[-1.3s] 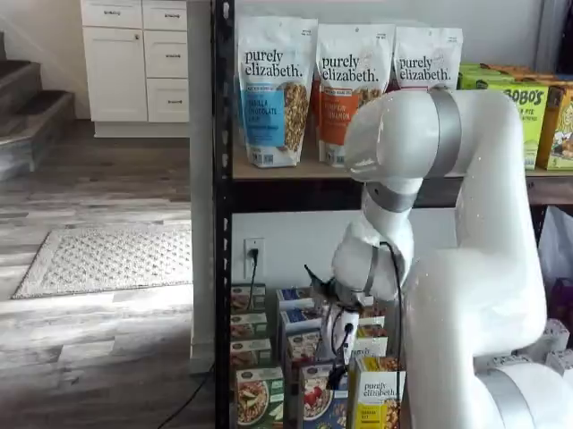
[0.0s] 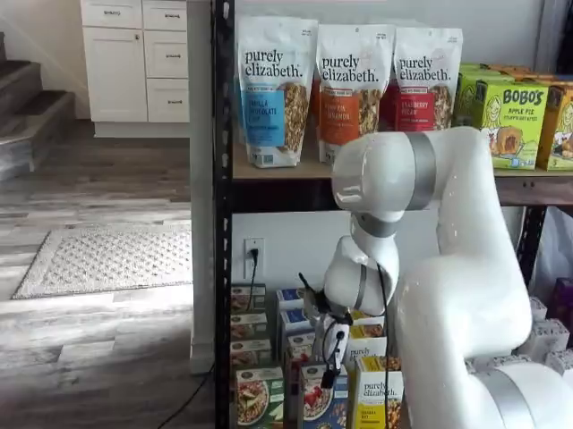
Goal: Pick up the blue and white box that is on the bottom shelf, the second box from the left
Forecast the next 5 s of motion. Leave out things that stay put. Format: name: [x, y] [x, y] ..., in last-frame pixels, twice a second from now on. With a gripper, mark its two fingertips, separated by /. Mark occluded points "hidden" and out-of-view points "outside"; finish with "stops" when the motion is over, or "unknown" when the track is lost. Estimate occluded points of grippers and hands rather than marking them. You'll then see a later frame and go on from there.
blue and white box: [323, 400] [323, 400] [323, 400] [323, 400] [324, 401] [325, 402] [325, 403] [325, 404] [326, 404] [328, 407] [331, 411]
robot gripper: [326, 389]/[331, 374] [327, 393]/[331, 377] [328, 398]/[331, 380] [329, 401]/[330, 381] [328, 401]/[330, 384] [327, 401]/[329, 387] [326, 400]/[328, 390] [326, 400]/[328, 391] [326, 399]/[328, 390] [328, 401]/[330, 391] [331, 405]/[333, 396]

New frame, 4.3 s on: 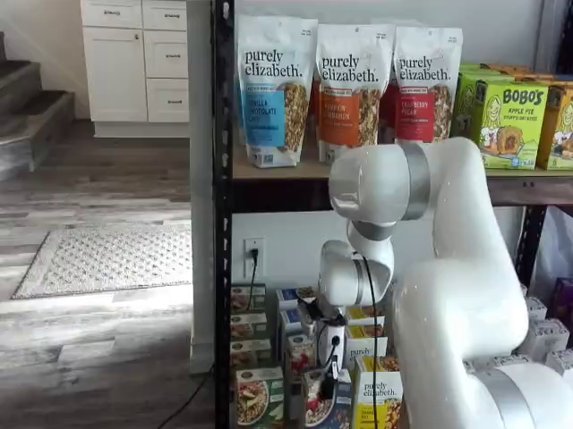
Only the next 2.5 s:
blue and white box: [327, 405] [330, 409] [333, 413] [335, 415] [338, 409] [339, 406]
robot gripper: [327, 399]/[329, 390] [330, 403]/[332, 394] [333, 408]/[335, 399] [336, 411]/[338, 401] [339, 404]/[341, 394] [341, 400]/[343, 391]

